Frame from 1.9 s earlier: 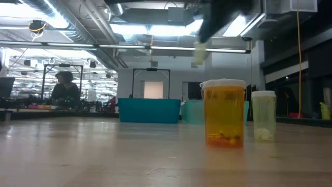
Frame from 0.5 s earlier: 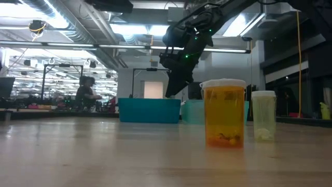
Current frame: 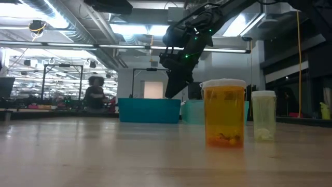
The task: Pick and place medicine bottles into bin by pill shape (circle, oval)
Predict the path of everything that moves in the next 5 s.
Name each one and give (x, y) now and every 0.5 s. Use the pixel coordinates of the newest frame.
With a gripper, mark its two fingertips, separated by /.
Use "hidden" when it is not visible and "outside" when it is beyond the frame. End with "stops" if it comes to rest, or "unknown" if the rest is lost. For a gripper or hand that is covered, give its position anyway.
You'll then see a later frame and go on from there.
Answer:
robot's right gripper: (166, 94)/(169, 96) (173, 71)/(176, 74) (223, 13)/(222, 22) outside/(272, 4) (307, 4)/(284, 18) outside/(297, 61) (322, 68)/(289, 72) (306, 75)/(285, 69) (310, 77)/(295, 67) (316, 59)/(289, 71) (309, 71)/(282, 79)

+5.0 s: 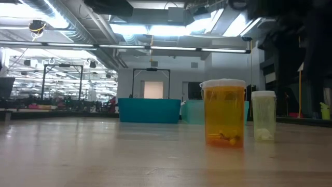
pale yellow pill bottle: (264, 116) (264, 116) (264, 116) (264, 116) (257, 107) (214, 75) (161, 63) (154, 91) (158, 99) hidden hidden
robot's left gripper: (132, 15)/(133, 10) (132, 15)/(133, 10) (132, 15)/(133, 10) (132, 15)/(133, 10) (132, 15)/(133, 10) (132, 15)/(133, 10) (125, 17)/(130, 15) stops
robot's right gripper: (309, 71)/(282, 79) (295, 97)/(268, 98) (272, 94)/(251, 96) (268, 92)/(252, 95) (266, 92)/(255, 95) (214, 46)/(211, 49) (156, 43)/(158, 46) (154, 82)/(156, 83) (156, 89)/(158, 90) (155, 97)/(157, 97) (154, 97)/(158, 98)

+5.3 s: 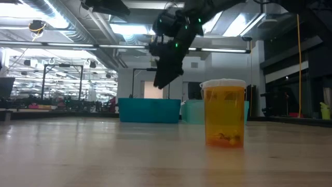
large orange pill bottle: (224, 113) (224, 113) (224, 113) (224, 113) (224, 113) (224, 113) (224, 113) (224, 113) (224, 113) (222, 113) (219, 109)
robot's right gripper: (154, 85)/(158, 88) (193, 55)/(193, 59) (318, 64)/(293, 64) outside outside/(324, 99) outside/(331, 103) outside/(325, 48) outside/(319, 77) (281, 69)/(246, 82) (248, 84)/(213, 94) (230, 81)/(197, 91)

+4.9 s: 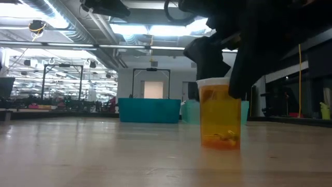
large orange pill bottle: (220, 114) (213, 88) (206, 61) (203, 58) (205, 87) (208, 112) (209, 115) stops
robot's left gripper: (125, 17)/(130, 14) (125, 17)/(130, 14) (125, 17)/(130, 14) (125, 17)/(130, 14) (125, 17)/(130, 14) (125, 17)/(130, 14) (125, 17)/(130, 14) (125, 14)/(131, 12) (123, 8)/(128, 7) (118, 13)/(124, 11) (98, 43)/(104, 41)
robot's right gripper: (231, 83)/(198, 92) (227, 84)/(200, 91) (220, 54)/(206, 56) (200, 54)/(202, 55) (198, 95)/(200, 96) (198, 100)/(201, 101) (189, 70)/(194, 74) (184, 49)/(192, 58) (217, 33)/(224, 43) (244, 45)/(248, 59) (254, 63)/(258, 75)

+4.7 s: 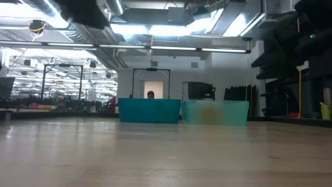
robot's left gripper: (107, 26)/(113, 23) (98, 45)/(103, 42) (95, 60)/(98, 56) (95, 61)/(98, 57) (95, 61)/(98, 58) stops
robot's right gripper: (251, 62)/(256, 74) (253, 60)/(257, 72) (253, 68)/(258, 76) (261, 70)/(268, 77) (266, 70)/(273, 77) (260, 61)/(261, 68) stops

